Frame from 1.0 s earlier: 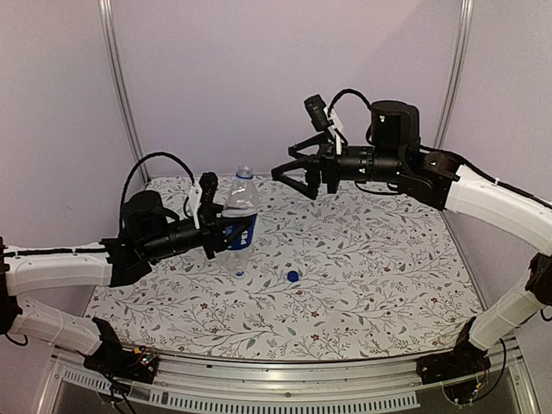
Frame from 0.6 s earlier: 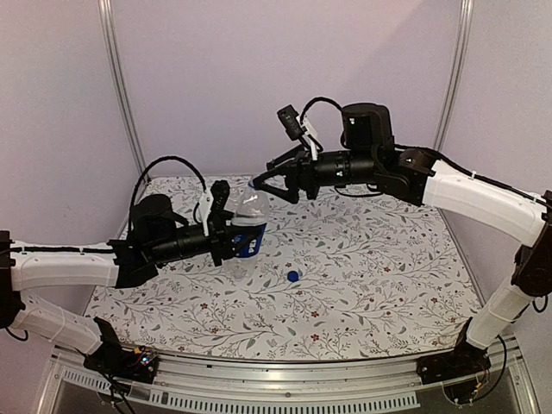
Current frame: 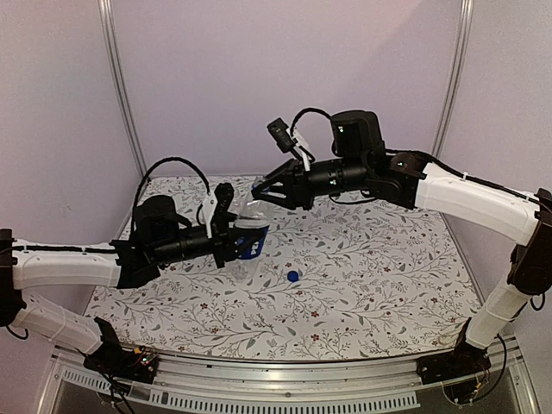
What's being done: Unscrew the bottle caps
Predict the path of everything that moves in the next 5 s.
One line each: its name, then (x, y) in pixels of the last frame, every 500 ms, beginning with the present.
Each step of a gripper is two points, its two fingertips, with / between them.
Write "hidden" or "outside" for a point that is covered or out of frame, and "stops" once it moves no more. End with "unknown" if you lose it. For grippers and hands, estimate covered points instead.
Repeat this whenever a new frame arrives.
clear Pepsi bottle with blue label: (251, 229) (251, 229) (272, 225) (296, 213) (295, 220) stops
robot's left gripper: (258, 224)/(263, 234) (257, 221)/(264, 234) (244, 205)/(263, 230) (218, 186)/(243, 208) (213, 189)/(240, 208) (212, 190)/(240, 209) (211, 191)/(239, 209) (208, 192)/(236, 210) (199, 189)/(230, 204) (162, 170)/(197, 176) (142, 169)/(176, 174)
robot's right gripper: (253, 194)/(258, 187) (254, 192)/(259, 186) (274, 188)/(279, 182) (293, 183)/(300, 179) (290, 189)/(297, 185) (290, 192)/(297, 187) (285, 196)/(298, 187) (281, 202)/(304, 187) (293, 184)/(322, 168) (347, 159)/(378, 152) (370, 167)/(402, 162)

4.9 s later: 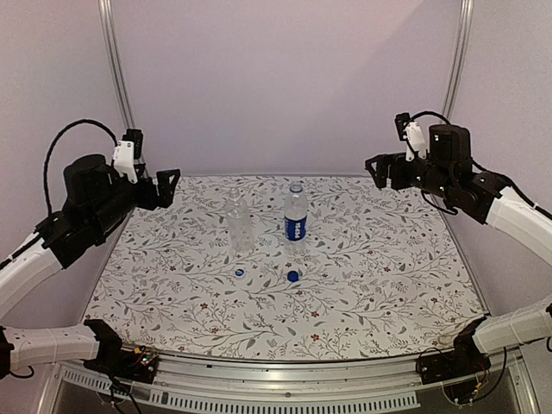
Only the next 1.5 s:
robot's left gripper: (145, 168)/(179, 173) (137, 176)/(170, 184) stops
robot's right gripper: (367, 163)/(399, 159) (379, 169)/(411, 161) stops

